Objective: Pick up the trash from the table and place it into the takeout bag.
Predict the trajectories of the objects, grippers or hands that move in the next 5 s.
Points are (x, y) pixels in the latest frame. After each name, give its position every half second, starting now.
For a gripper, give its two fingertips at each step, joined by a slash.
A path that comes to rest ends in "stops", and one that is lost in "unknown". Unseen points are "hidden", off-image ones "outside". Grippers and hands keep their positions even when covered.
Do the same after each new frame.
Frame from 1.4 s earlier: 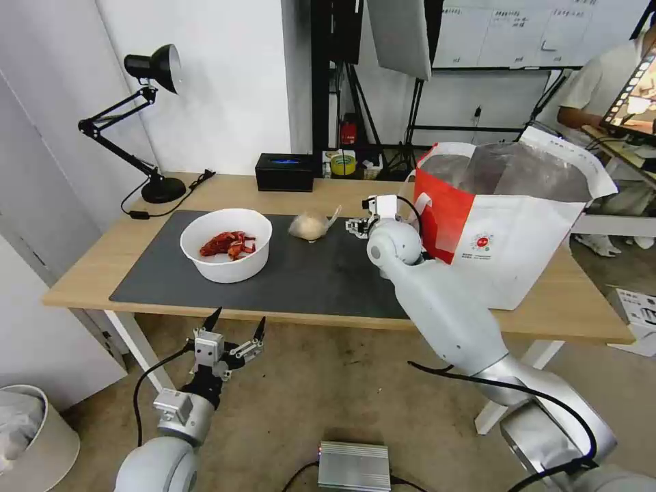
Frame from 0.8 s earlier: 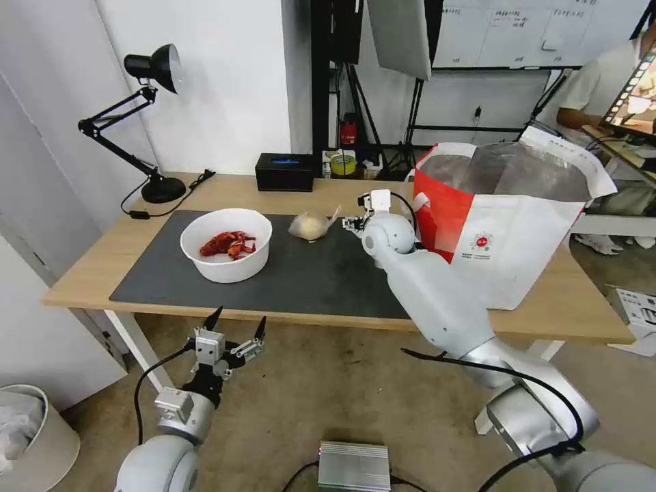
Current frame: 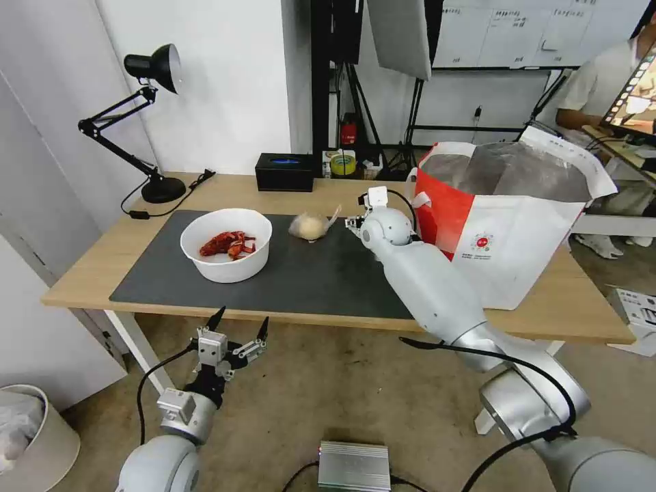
crumpled white tissue: hidden hidden hidden hidden hidden hidden hidden hidden (369, 209) (365, 195) (358, 168)
robot's right gripper: (387, 215)/(353, 219) (384, 219)/(351, 223) (379, 220)/(346, 226) (379, 221)/(346, 226) (378, 223)/(346, 228) (380, 228)/(349, 232) (373, 230)/(354, 232) (365, 233)/(361, 233) (369, 224)/(368, 224) (378, 203)/(378, 203) (356, 174)/(355, 174)

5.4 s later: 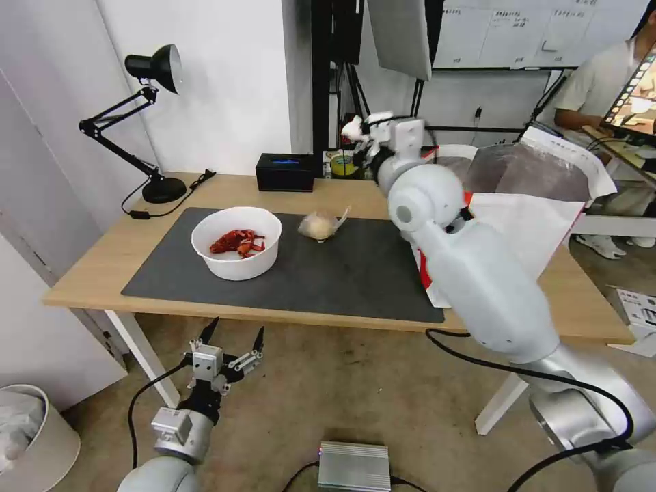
crumpled white tissue: (354, 129) (426, 97) (481, 145) (490, 159) hidden hidden hidden hidden hidden hidden hidden
robot's left gripper: (216, 320)/(263, 329) (208, 319)/(257, 327) (216, 315)/(264, 325) (220, 315)/(268, 325) (220, 316)/(269, 326) (220, 315)/(269, 325) (219, 313)/(268, 322) (229, 311)/(278, 322) (222, 313)/(271, 322) stops
robot's right gripper: (357, 143)/(357, 143) (437, 114)/(436, 114) (490, 160)/(490, 160) (492, 170)/(492, 170) (505, 169)/(481, 165) (516, 170)/(467, 163) (449, 135)/(407, 139) (424, 217)/(383, 236) (435, 263)/(390, 276) (441, 315)/(396, 324) (440, 318)/(396, 326)

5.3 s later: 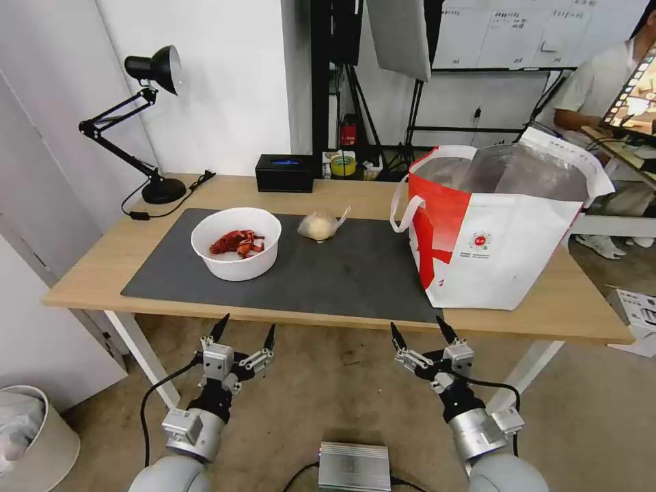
bun in clear plastic bag: (320, 225) (320, 225) (320, 225) (320, 225) (320, 225) (319, 225) (318, 225) (317, 225) (320, 226) (339, 221) (380, 190)
robot's left gripper: (227, 317)/(274, 326) (226, 318)/(273, 327) (228, 322)/(274, 331) (222, 326)/(269, 334) (220, 327)/(266, 335) (216, 326)/(263, 333) (215, 323)/(262, 331) (215, 324)/(262, 331) (215, 322)/(263, 330) (216, 324)/(264, 333) (216, 326)/(266, 335)
robot's right gripper: (435, 318)/(392, 325) (408, 276)/(367, 282) (375, 246)/(338, 251) (351, 216)/(317, 220) (346, 209)/(313, 213) (329, 205)/(298, 210) (330, 215)/(299, 221) (330, 220)/(304, 225) (328, 222)/(319, 224) (333, 225)/(331, 226) (379, 189)/(377, 190)

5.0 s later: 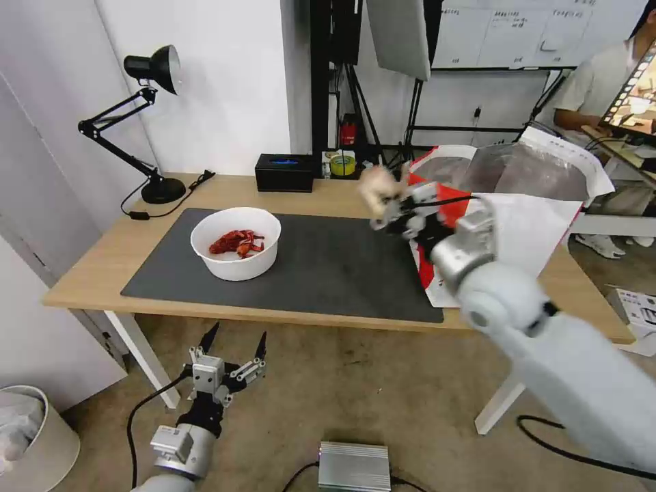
bun in clear plastic bag: (380, 190) (460, 146) (502, 153) (517, 169) (501, 175) hidden hidden hidden hidden hidden hidden
robot's left gripper: (216, 326)/(266, 335) (225, 328)/(274, 338) (227, 326)/(276, 336) (234, 326)/(282, 337) (233, 323)/(281, 334) (231, 322)/(280, 333) (226, 321)/(275, 331) (214, 319)/(264, 327) stops
robot's right gripper: (379, 189)/(377, 190) (466, 129)/(463, 130) (512, 152)/(510, 152) (520, 168)/(518, 168) (526, 169)/(501, 168) (533, 166)/(483, 164) (467, 149)/(424, 157) (424, 213)/(380, 228) (429, 270)/(385, 283) (436, 292)/(391, 304) (437, 292)/(391, 304)

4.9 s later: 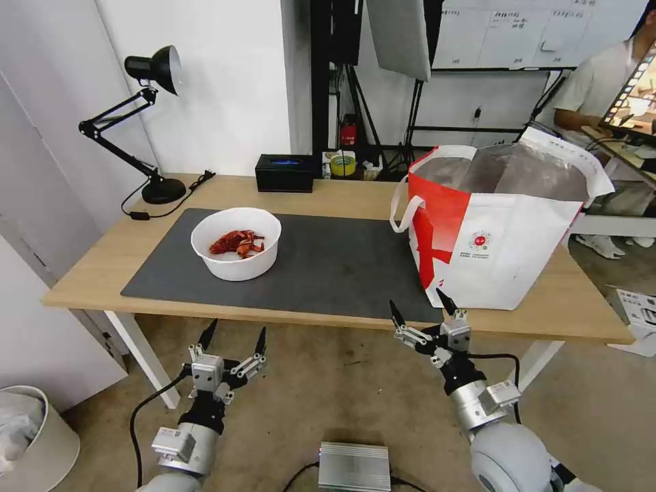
white bowl with crayfish shells: (237, 243) (237, 243) (237, 243) (237, 243) (237, 243) (238, 243) (239, 242) (244, 244) (263, 216) (307, 174) (358, 150)
robot's left gripper: (215, 322)/(265, 329) (180, 296)/(232, 299) (141, 239)/(185, 231) (175, 241)/(211, 229) (178, 245)/(215, 234) (176, 249)/(210, 242) (199, 245)/(211, 243) (207, 242)/(207, 242) (217, 207)/(217, 207) (277, 144)/(277, 144) (325, 113)/(325, 113)

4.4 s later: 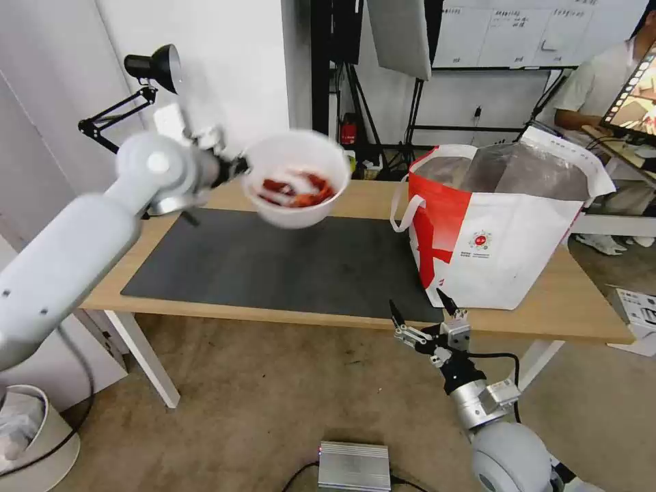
white bowl with crayfish shells: (296, 179) (348, 154) (399, 130) (445, 112) (458, 127) (474, 141) (484, 171) hidden hidden hidden hidden
robot's left gripper: (261, 157)/(261, 157) (316, 117)/(316, 117) (366, 94)/(366, 94) (393, 101)/(393, 101) (407, 116)/(407, 116) (422, 121)/(422, 121) (438, 149)/(438, 149) (419, 169)/(433, 173) (404, 161)/(445, 171) (353, 120)/(404, 118) (261, 166)/(307, 173)

